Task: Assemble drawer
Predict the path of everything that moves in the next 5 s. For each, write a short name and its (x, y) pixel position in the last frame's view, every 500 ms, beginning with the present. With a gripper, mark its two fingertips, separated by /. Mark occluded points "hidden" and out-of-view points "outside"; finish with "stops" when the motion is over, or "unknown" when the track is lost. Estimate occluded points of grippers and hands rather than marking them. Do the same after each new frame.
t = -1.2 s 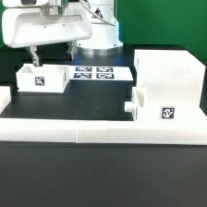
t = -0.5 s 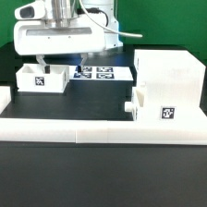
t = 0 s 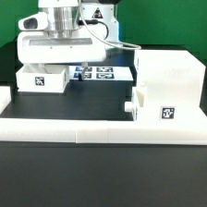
white drawer with knob: (43, 78) (43, 78) (43, 79) (45, 77) (53, 72) (60, 73) (69, 74) (78, 76) (84, 77) (97, 81) (110, 85)
gripper: (50, 81)/(77, 80) (56, 81)/(72, 81) (63, 81)/(65, 81) (65, 80)/(67, 80) (76, 69)/(78, 68) (77, 71)/(79, 70) (81, 72)/(82, 71) (79, 73)/(79, 72) (82, 74)/(82, 74) (96, 83)/(96, 82) (100, 82)/(100, 82)

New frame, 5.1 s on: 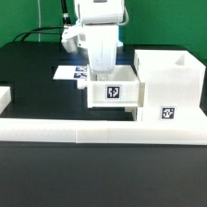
white drawer with knob: (113, 86) (115, 86) (117, 87) (119, 87) (120, 87) (121, 87) (123, 88) (124, 89) (124, 89) (134, 89) (147, 89)
gripper: (101, 82)/(100, 81) (102, 82)/(102, 82) (110, 83)/(110, 83) (110, 83)/(110, 83) (108, 83)/(108, 82) (111, 83)/(111, 83) (115, 84)/(114, 83) (115, 80)/(115, 75) (98, 60)/(96, 50) (81, 61)/(79, 50) (78, 90)/(75, 75)

